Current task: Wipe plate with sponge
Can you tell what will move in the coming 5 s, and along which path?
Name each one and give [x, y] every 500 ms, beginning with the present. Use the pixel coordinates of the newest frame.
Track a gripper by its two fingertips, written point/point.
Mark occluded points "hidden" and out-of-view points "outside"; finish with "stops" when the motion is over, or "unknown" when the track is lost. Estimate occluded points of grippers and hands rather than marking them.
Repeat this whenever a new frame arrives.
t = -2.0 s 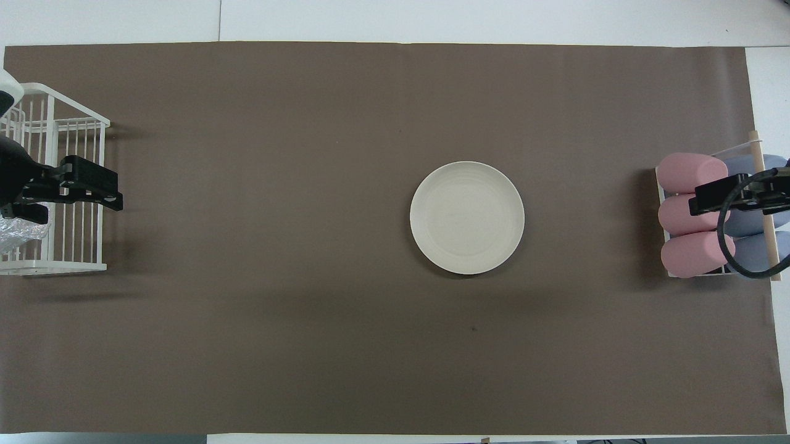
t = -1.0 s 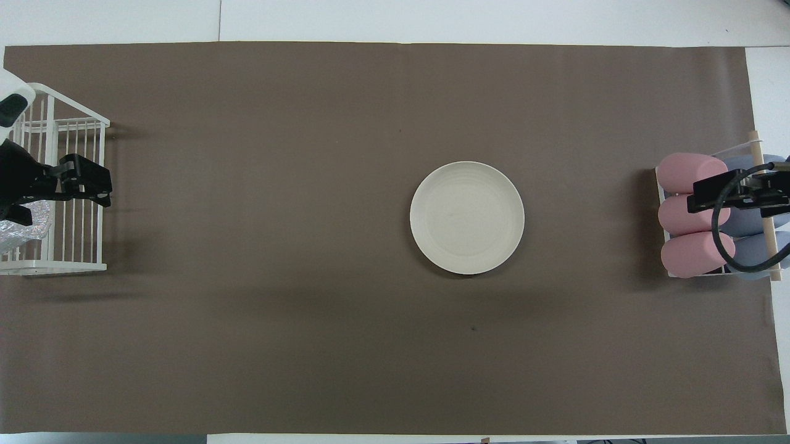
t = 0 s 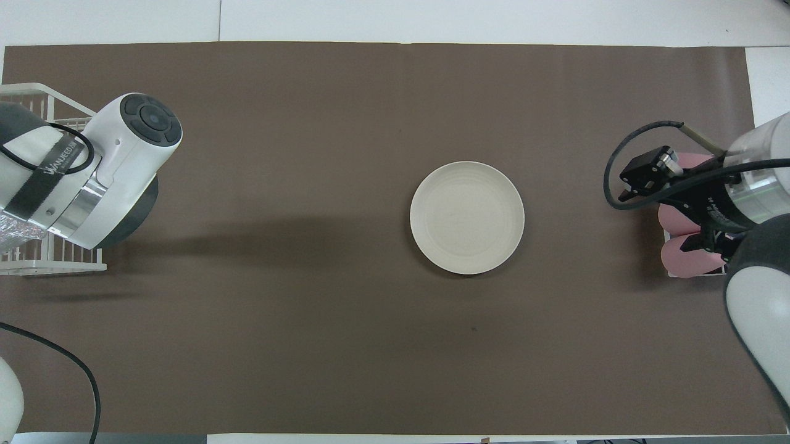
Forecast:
silver mesh sponge: [18, 229] [18, 229] [18, 229] [14, 231] hidden [103, 221] [193, 220] [270, 235] [296, 261] [303, 285] [304, 294]
robot's left gripper: [85, 212]/[18, 201] [70, 215]/[4, 204] [64, 224]/[9, 217] [30, 226]/[25, 226] [33, 213]/[29, 213] [102, 207]/[98, 207] [179, 201]/[177, 202] [247, 236]/[247, 238] [267, 261]/[267, 262] [281, 293]/[281, 293] [282, 300]/[282, 300]
robot's right gripper: [685, 240]/[627, 196] [619, 270]/[579, 209] [612, 274]/[576, 210] [602, 278]/[570, 212] [589, 284]/[557, 218] [558, 282]/[535, 213] [491, 298]/[477, 227] [440, 309]/[435, 236] [346, 343]/[346, 272] [326, 343]/[327, 274] [335, 329]/[335, 273]

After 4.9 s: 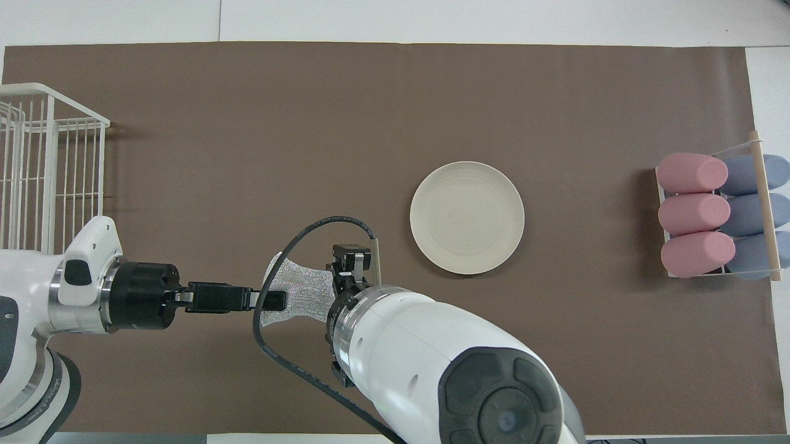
silver mesh sponge: [305, 292] [302, 298] [302, 300] [371, 269] [434, 243] [448, 236] [481, 220] [442, 234] [454, 228] [460, 225] [432, 238]
robot's left gripper: [282, 299]/[282, 299] [282, 307]/[282, 307] [278, 310]/[278, 309] [258, 316]/[251, 314] [221, 304]/[197, 306] [165, 275]/[121, 279] [128, 251]/[68, 257] [98, 230]/[29, 236] [97, 215]/[29, 222] [101, 202]/[35, 211] [102, 202]/[36, 211]
robot's right gripper: [335, 332]/[335, 268] [332, 308]/[332, 295] [332, 305]/[332, 299] [402, 254]/[401, 249] [454, 230]/[453, 226] [463, 227]/[461, 224] [500, 212]/[498, 209] [447, 232]/[446, 228] [479, 214]/[477, 211] [480, 214]/[478, 211] [448, 230]/[446, 227]

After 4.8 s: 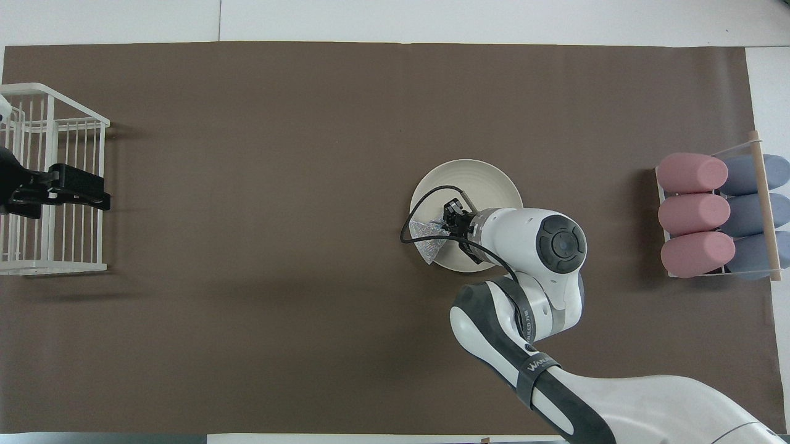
silver mesh sponge: [432, 238] [431, 237] [402, 229] [369, 232] [334, 252] [316, 259] [316, 257] [318, 255] [315, 249] [291, 238] [226, 234]
robot's left gripper: [102, 202]/[36, 211] [101, 202]/[35, 211] [101, 203]/[35, 211] [145, 211]/[100, 233] [212, 209]/[191, 243] [280, 229]/[266, 259] [307, 241]/[297, 266] [316, 252]/[315, 255] [310, 248]/[310, 250] [272, 234]/[271, 236] [213, 231]/[211, 233]
robot's right gripper: [449, 230]/[447, 227] [447, 231]/[446, 227] [427, 223]/[425, 219] [392, 229]/[390, 223] [360, 247]/[359, 242] [344, 256]/[343, 251] [349, 251]/[348, 245] [350, 250]/[349, 245] [367, 250]/[359, 226] [490, 219]/[452, 172] [661, 187]/[597, 167]

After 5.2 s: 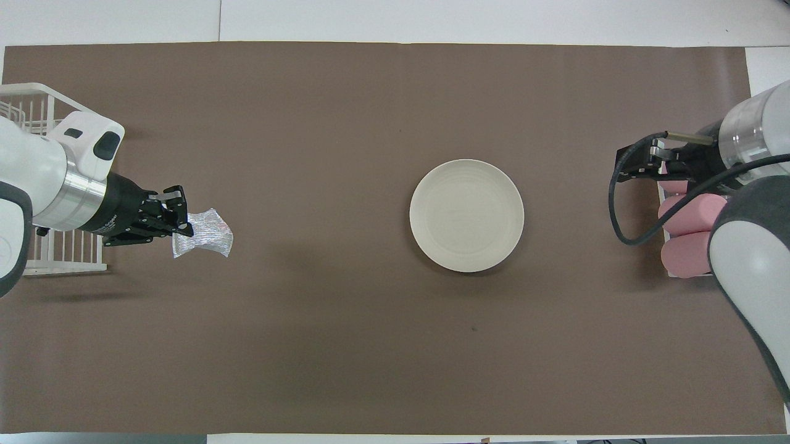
silver mesh sponge: [202, 234] [119, 233] hidden hidden hidden hidden hidden hidden hidden hidden [27, 188]
robot's left gripper: [188, 230]/[185, 231] [88, 222]/[84, 222] [19, 195]/[14, 196] [1, 190]/outside [20, 191]/[16, 189] [24, 192]/[20, 191] [30, 192]/[18, 191] [65, 193]/[6, 189] [66, 172]/outside [41, 174]/outside [88, 212]/[20, 228]
robot's right gripper: [686, 186]/[620, 174] [725, 183]/[655, 188] [729, 188]/[661, 195] [754, 196]/[686, 200] [760, 192]/[690, 193] [766, 187]/[695, 187] [757, 193]/[687, 193] [748, 200]/[680, 201] stops

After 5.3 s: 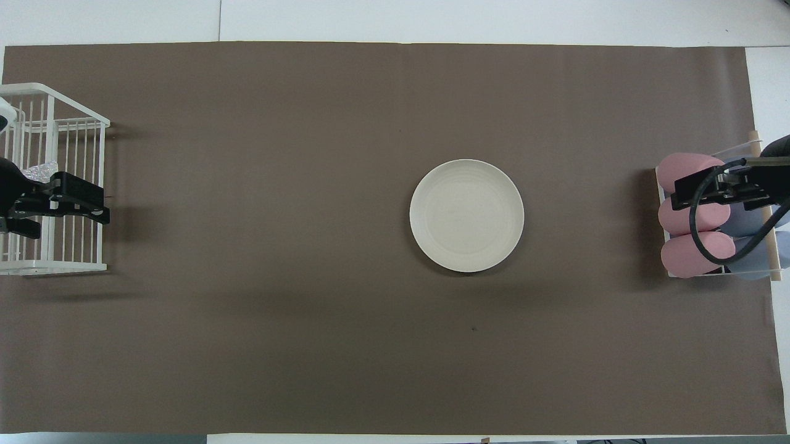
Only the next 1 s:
robot's left gripper: [101, 217]/[35, 231] [88, 212]/[18, 227] [102, 207]/[33, 220]

